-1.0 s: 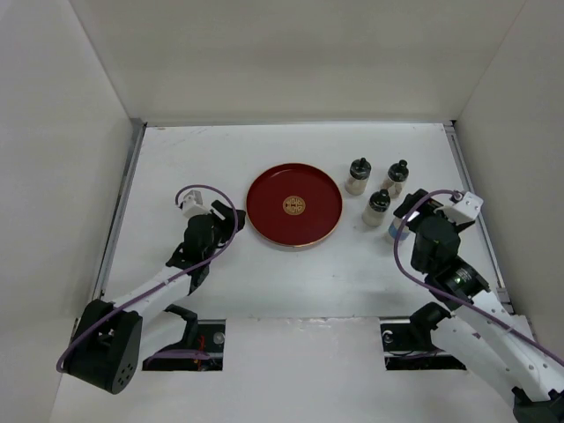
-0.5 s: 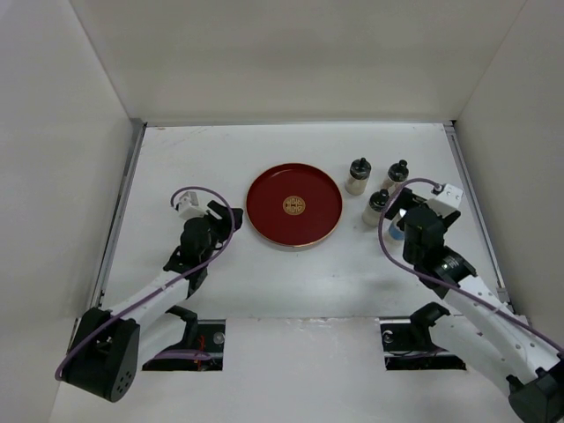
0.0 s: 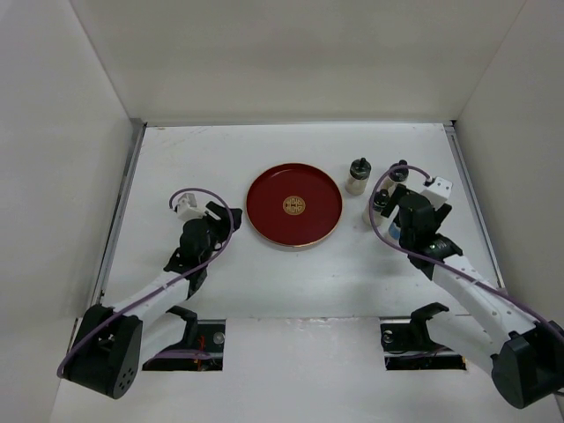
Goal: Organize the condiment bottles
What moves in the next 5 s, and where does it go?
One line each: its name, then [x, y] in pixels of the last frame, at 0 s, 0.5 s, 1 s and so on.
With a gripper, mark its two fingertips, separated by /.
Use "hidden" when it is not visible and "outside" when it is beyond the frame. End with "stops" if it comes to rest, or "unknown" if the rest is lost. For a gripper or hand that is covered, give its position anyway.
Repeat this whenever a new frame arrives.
blue-label shaker with silver cap: [399, 224] [399, 224] [350, 218] [275, 173] [268, 177] stops
black-capped bottle of white seasoning: [376, 208] [376, 208] [376, 208] [376, 208] [376, 208] hidden [376, 208] [376, 208] hidden hidden [271, 210]
robot's right gripper: [394, 201]/[423, 214] [399, 205]/[419, 215] [351, 203]/[372, 207] [266, 153]/[286, 153] [258, 158]/[279, 158] [296, 154]/[327, 154] [371, 194]/[402, 201] [367, 201]/[388, 206] [339, 187]/[362, 189] [262, 208]/[284, 202] [296, 189]/[326, 186]

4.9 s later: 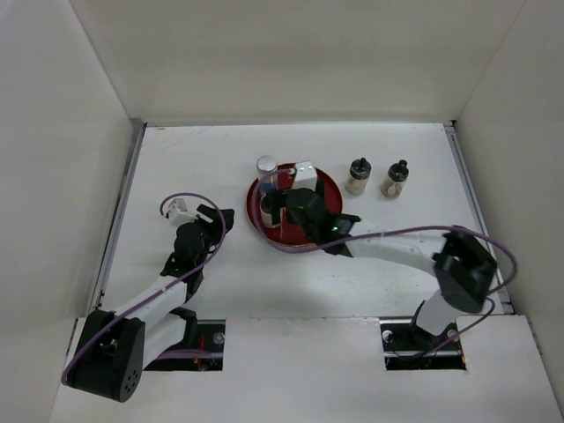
black-capped bottle of pale seasoning: [358, 176] [358, 176] [356, 171] [342, 165] [313, 166] [306, 177] stops
black-capped bottle of tan seasoning: [395, 179] [395, 179] [395, 179] [395, 179] [395, 179] [395, 179] [395, 179] [387, 178] [354, 187] [323, 203] [308, 211]
robot's right gripper: [275, 203]/[305, 196] [344, 175]/[373, 179] [348, 165]/[371, 169] [335, 150]/[357, 152] [301, 164]/[321, 164] [297, 159]/[324, 159] [383, 158]/[410, 169] [387, 166]/[406, 174] [316, 182]/[336, 182] [296, 200]/[324, 196] [361, 168]/[388, 178]

